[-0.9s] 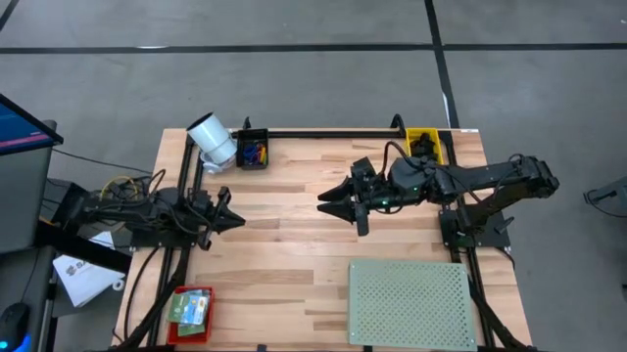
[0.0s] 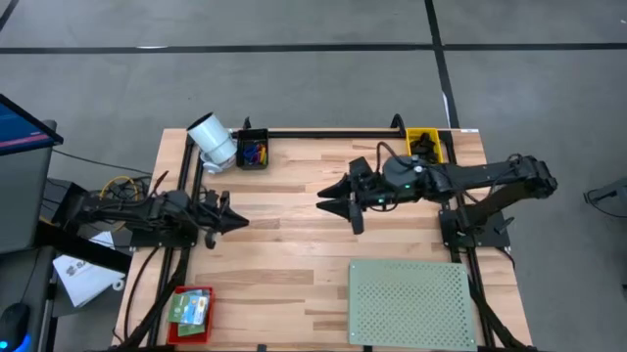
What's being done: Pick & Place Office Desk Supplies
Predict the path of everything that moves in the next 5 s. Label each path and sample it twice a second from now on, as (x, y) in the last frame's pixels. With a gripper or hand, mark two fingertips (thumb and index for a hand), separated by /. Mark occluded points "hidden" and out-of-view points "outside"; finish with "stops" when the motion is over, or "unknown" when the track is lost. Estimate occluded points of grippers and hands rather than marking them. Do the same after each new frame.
robot's left gripper: (249, 222)/(249, 224) (224, 159)/(223, 158) (224, 158)/(223, 158) (224, 158)/(222, 157) (224, 158)/(222, 158) (224, 159)/(223, 158) (224, 159)/(223, 158) (238, 175)/(237, 174) (247, 208)/(246, 207) stops
robot's right gripper: (317, 206)/(318, 197) (314, 212)/(312, 201) (338, 200)/(334, 188) (382, 221)/(379, 211) (395, 224)/(392, 213) (396, 219)/(393, 208) stops

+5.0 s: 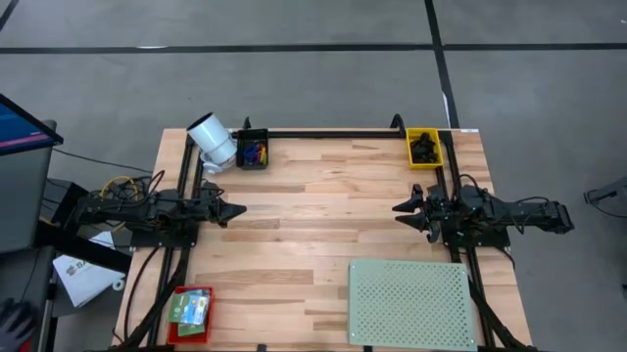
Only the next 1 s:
gloved hand: (0, 315)/(11, 300) (0, 327)/(16, 310) (0, 328)/(17, 312)

